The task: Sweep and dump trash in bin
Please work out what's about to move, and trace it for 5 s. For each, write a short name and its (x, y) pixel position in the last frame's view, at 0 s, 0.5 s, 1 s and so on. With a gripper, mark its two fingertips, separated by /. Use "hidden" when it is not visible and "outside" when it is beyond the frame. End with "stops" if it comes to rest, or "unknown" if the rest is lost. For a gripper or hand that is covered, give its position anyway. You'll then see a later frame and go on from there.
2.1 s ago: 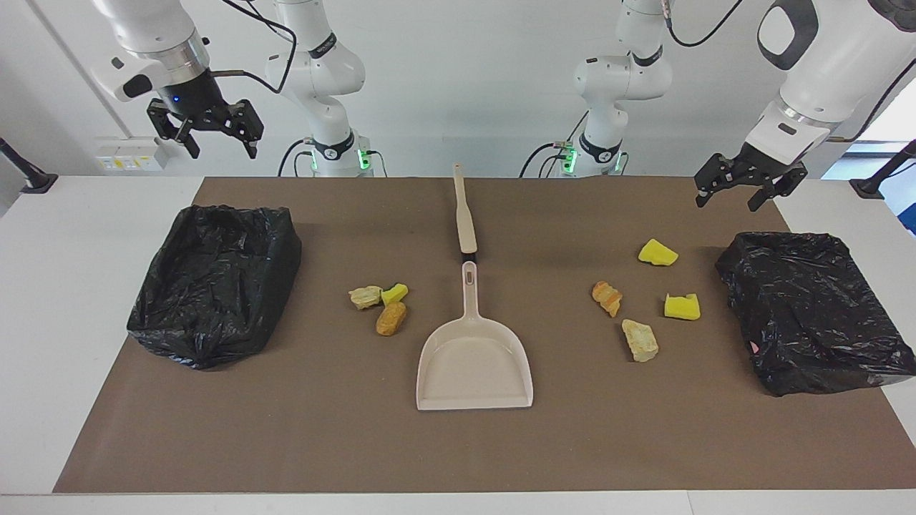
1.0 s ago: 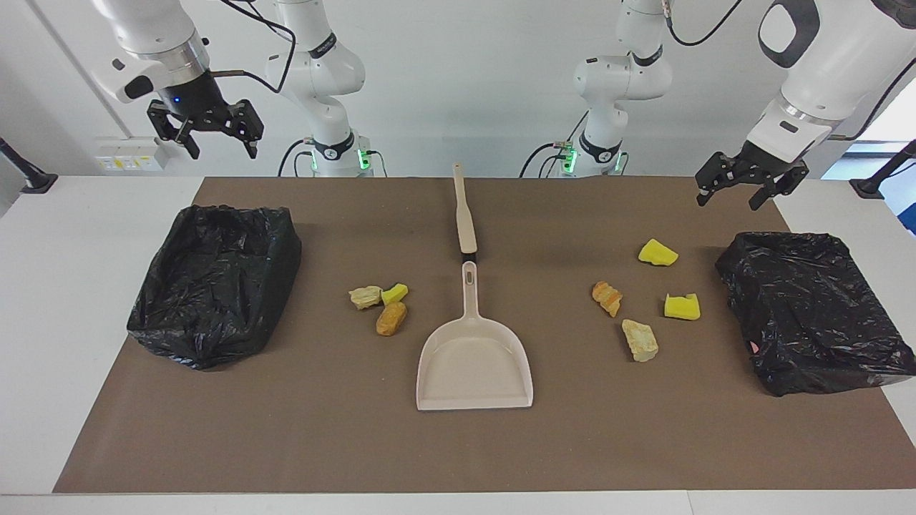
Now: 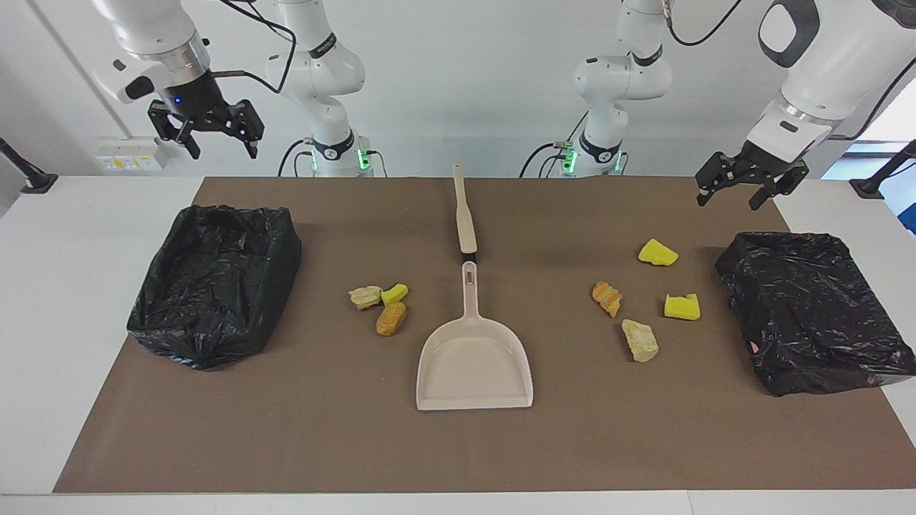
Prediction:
robot's left gripper: (704, 202)/(753, 205) (704, 202)/(753, 205) (702, 202)/(751, 206) (664, 217)/(711, 223) (594, 229)/(635, 239) (532, 226)/(569, 234) (475, 204)/(511, 208) (445, 191)/(479, 195) (439, 197)/(468, 199) (444, 197)/(465, 197) (451, 197)/(467, 196)
robot's right gripper: (199, 155)/(253, 155) (199, 155)/(253, 155) (199, 155)/(253, 155) (200, 155)/(253, 155) (204, 158)/(258, 156) (234, 194)/(286, 190) (299, 265)/(346, 264) (382, 287)/(427, 287) (439, 296)/(482, 295) (450, 296)/(491, 294) (455, 293)/(491, 291)

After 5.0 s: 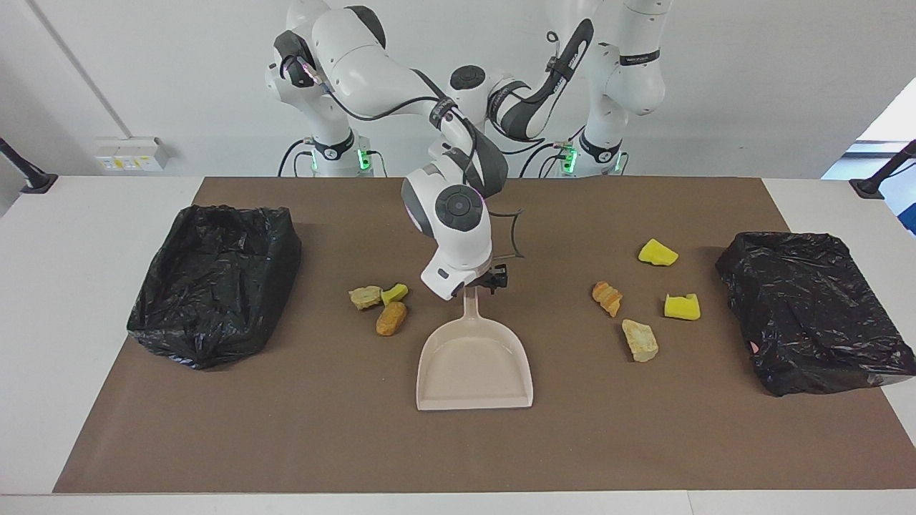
beige dustpan: (474, 355) (475, 356) (456, 361) (431, 360) (403, 316) (429, 290) (455, 284) (471, 284) (478, 284) stops
beige hand brush: hidden hidden (484, 220) (535, 230) (603, 261) (679, 283) (704, 288) (664, 293) (606, 288) (547, 272) (519, 260)
notched yellow sponge piece: (683, 306) (683, 306) (683, 306) (683, 306) (683, 306) (683, 306) (676, 307) (640, 308) (581, 299) (522, 284) (493, 271)
small orange croissant: (607, 298) (607, 298) (607, 298) (607, 298) (607, 298) (607, 298) (607, 298) (598, 295) (570, 284) (534, 267) (533, 268)
pale bread chunk: (640, 339) (640, 339) (640, 339) (640, 339) (640, 339) (640, 339) (640, 339) (628, 339) (591, 336) (542, 330) (542, 329)
robot's left gripper: (450, 197)/(467, 197) (457, 195)/(466, 194) (470, 187)/(479, 186) (518, 199)/(528, 196) (584, 226)/(594, 224) (663, 251)/(674, 248) (691, 254)/(701, 251) (645, 261)/(655, 260) (602, 256)/(612, 259) (550, 240)/(559, 243) (519, 225)/(528, 227)
robot's right gripper: (455, 293)/(491, 291) (465, 294)/(478, 293) (449, 298)/(462, 298) (413, 292)/(428, 290) (359, 250)/(373, 243) (352, 245)/(361, 233) (388, 254)/(396, 243) (405, 254)/(411, 243) (418, 263)/(423, 253) stops

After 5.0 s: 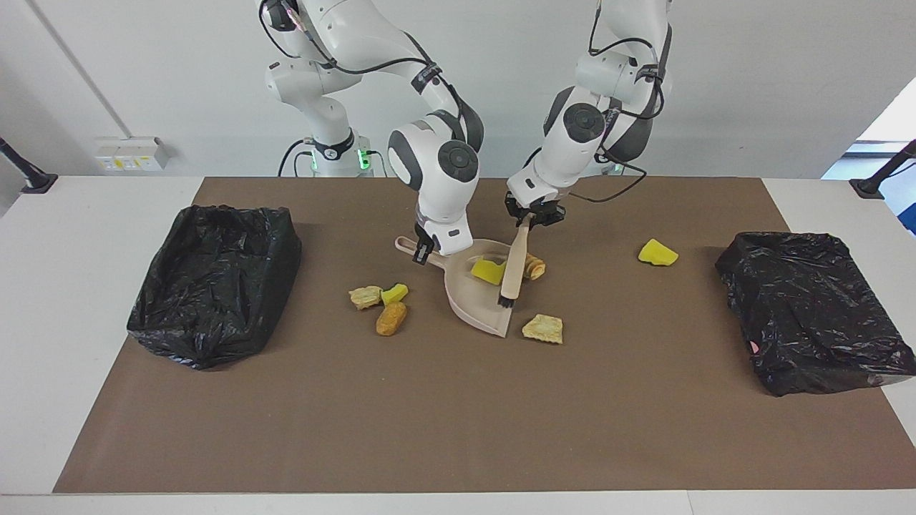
beige hand brush: (515, 260) (583, 253) (630, 234) (662, 212) (645, 224) (619, 248) (574, 263) (520, 259) (526, 274) (568, 302) (553, 302)
yellow sponge wedge: (657, 253) (657, 253) (657, 253) (657, 253) (643, 264) (617, 284) (564, 297) (499, 299) (486, 299) (483, 301) (476, 304)
notched yellow sponge piece: (490, 270) (558, 273) (607, 255) (633, 231) (619, 237) (591, 250) (556, 252) (512, 252) (499, 259) (497, 263) (497, 268)
small orange croissant: (532, 267) (534, 272) (535, 272) (535, 272) (535, 272) (535, 272) (535, 272) (488, 271) (477, 272) stops
pale bread chunk: (542, 329) (542, 329) (542, 329) (542, 329) (542, 329) (542, 329) (542, 329) (542, 329) (542, 329) (542, 329) (521, 322)
robot's left gripper: (518, 225)/(528, 228) (567, 218)/(577, 216) (611, 212)/(618, 205) (630, 196)/(636, 189) (620, 205)/(626, 199) (594, 225)/(602, 221) (551, 236)/(560, 234) (502, 229)/(511, 229) (501, 234)/(510, 234) (559, 272)/(569, 272) (551, 267)/(561, 268)

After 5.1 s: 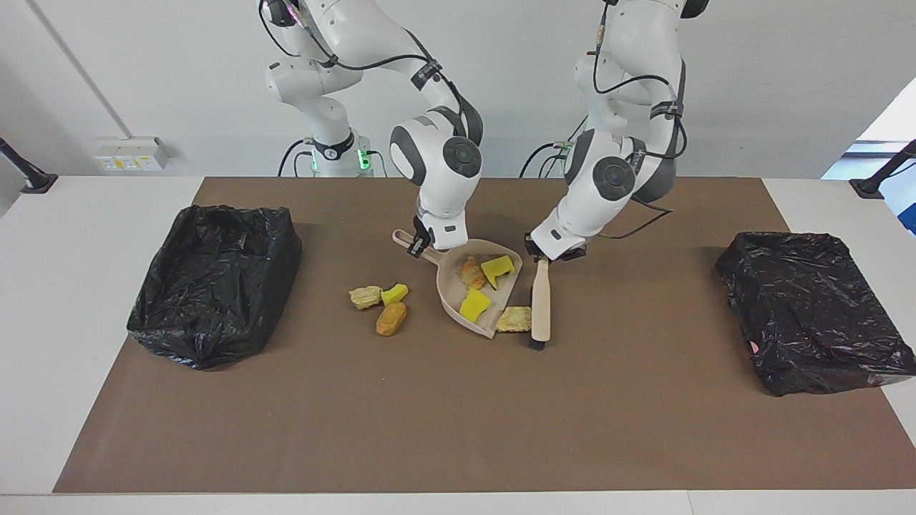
beige dustpan: (474, 282) (474, 282) (474, 282) (461, 285) (403, 284) (305, 274) (214, 256) (166, 245) (149, 247) (137, 251) (125, 249)
beige hand brush: (541, 298) (526, 284) (539, 286) (575, 292) (564, 276) (522, 249) (508, 238) stops
yellow sponge wedge: (474, 305) (456, 292) (454, 290) (438, 292) (374, 290) (272, 277) (183, 256) (136, 245) (129, 250) (141, 260) (151, 262)
notched yellow sponge piece: (497, 269) (498, 269) (498, 268) (489, 274) (438, 277) (347, 268) (260, 251) (212, 242) (205, 247) (215, 263) (218, 271)
small orange croissant: (472, 272) (472, 272) (472, 272) (460, 275) (406, 275) (314, 264) (229, 245) (182, 234) (174, 238) (188, 251) (199, 258)
pale bread chunk: (514, 319) (487, 304) (483, 303) (467, 307) (401, 308) (295, 298) (202, 279) (159, 269) (154, 273) (174, 290) (202, 309)
robot's left gripper: (537, 260)/(547, 262) (525, 246)/(535, 248) (533, 244)/(543, 247) (579, 263)/(589, 264) (552, 251)/(562, 250) (506, 216)/(515, 215) (493, 212)/(503, 211) (500, 223)/(532, 220) (553, 253)/(591, 249) (635, 238)/(677, 240) (688, 213)/(734, 215)
robot's right gripper: (415, 255)/(421, 246) (416, 252)/(422, 243) (416, 252)/(422, 243) (409, 250)/(416, 242) (357, 238)/(368, 231) (255, 216)/(270, 209) (161, 196)/(178, 190) (114, 176)/(131, 170) (81, 182)/(98, 175) (64, 193)/(79, 184) (43, 190)/(57, 180)

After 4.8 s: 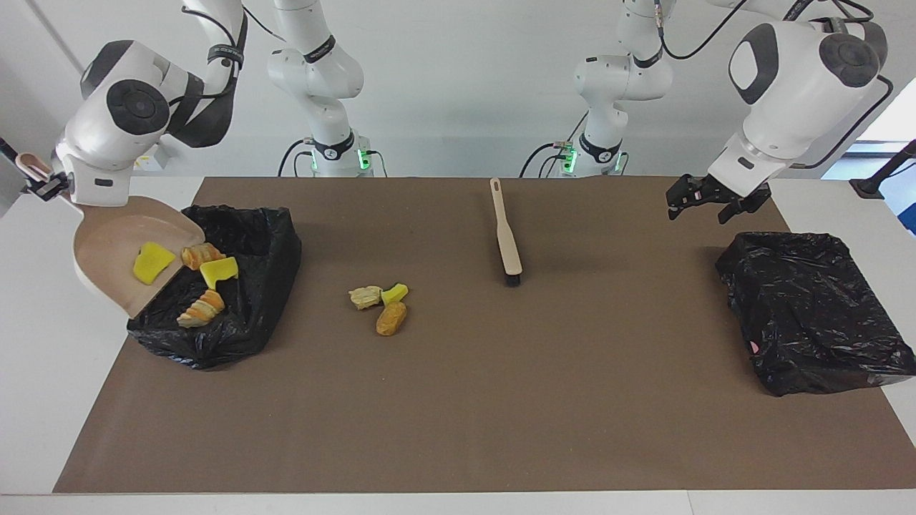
beige dustpan: (129, 249) (119, 250) (98, 255) (103, 248) (174, 241) (248, 262) (317, 295) (412, 344) (484, 362) (511, 368) (516, 371)
yellow sponge wedge: (152, 262) (149, 263) (151, 298) stops
robot's left gripper: (673, 217)/(719, 220) (698, 211)/(745, 211) stops
robot's right gripper: (50, 192)/(64, 182) (32, 193)/(45, 182) (0, 204)/(11, 192) (4, 188)/(17, 176) (91, 175)/(106, 165) (175, 194)/(191, 187) (269, 219)/(286, 215) (382, 274)/(398, 271) (465, 298)/(479, 296) (490, 303)/(503, 301) (485, 304)/(509, 300)

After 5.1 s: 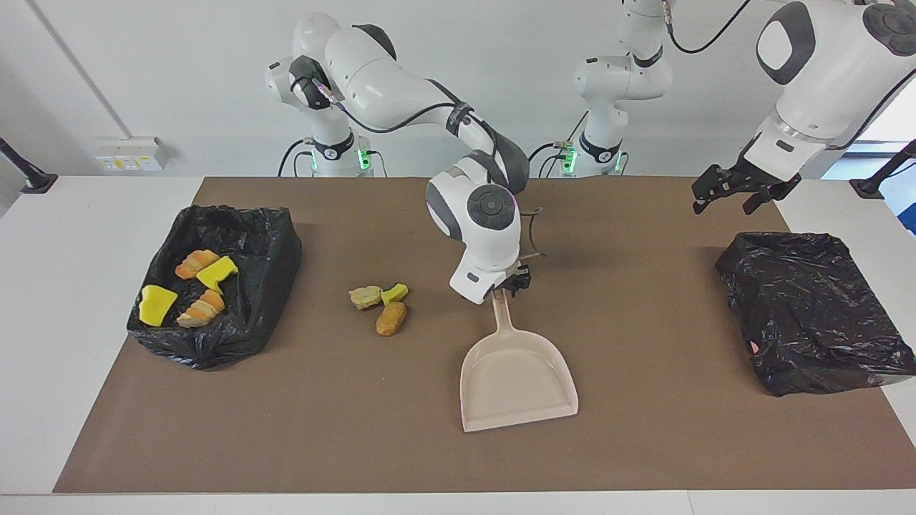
beige hand brush: hidden (507, 239) (507, 239) (507, 239) (507, 239) (507, 239) (506, 238) (477, 234) (406, 224) (336, 243) (308, 281)
robot's left gripper: (700, 210)/(747, 210) (700, 210)/(747, 210) (693, 227)/(741, 226) (659, 245)/(707, 245) (643, 250)/(692, 253) (643, 251)/(691, 253) (618, 261)/(665, 265) (581, 284)/(626, 288) (530, 292)/(573, 295) (482, 292)/(522, 289) (479, 304)/(504, 301)
robot's right gripper: (478, 299)/(510, 294) (473, 257)/(514, 251) (483, 212)/(520, 206) (474, 193)/(508, 188) (478, 200)/(511, 195) (484, 207)/(507, 203) (494, 207)/(504, 205) (472, 193)/(482, 192) (395, 179)/(406, 178) (325, 199)/(336, 198) (295, 239)/(307, 238)

